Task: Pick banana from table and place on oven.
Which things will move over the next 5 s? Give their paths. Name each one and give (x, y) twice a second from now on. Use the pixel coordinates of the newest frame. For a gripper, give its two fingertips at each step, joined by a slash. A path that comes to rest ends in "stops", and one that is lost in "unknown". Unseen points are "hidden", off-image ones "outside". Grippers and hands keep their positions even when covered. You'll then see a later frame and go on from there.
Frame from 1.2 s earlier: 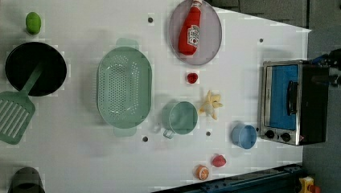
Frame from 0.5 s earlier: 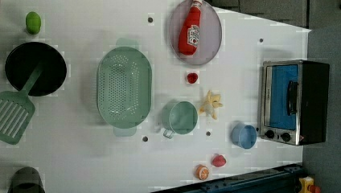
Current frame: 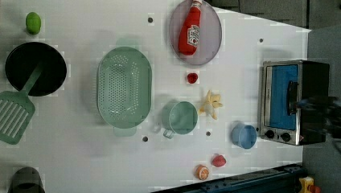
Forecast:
peeled toy banana: (211, 104) (211, 104) (211, 104) (211, 103) (210, 102) (210, 102) (231, 96) (275, 97) (318, 98) (334, 94) (337, 102)
black robot gripper: (291, 104)/(309, 127) (246, 100)/(261, 117) (220, 100)/(235, 114) (208, 102)/(221, 115) (206, 102)/(217, 112) (204, 102)/(213, 109) (225, 96)/(233, 104) (269, 97)/(278, 106) (312, 97)/(322, 107) (329, 92)/(338, 103) outside

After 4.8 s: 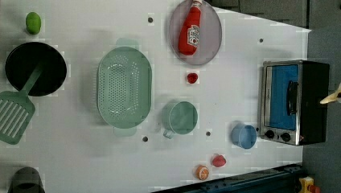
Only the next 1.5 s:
peeled toy banana: (337, 95) (337, 111) (329, 109) (322, 106)

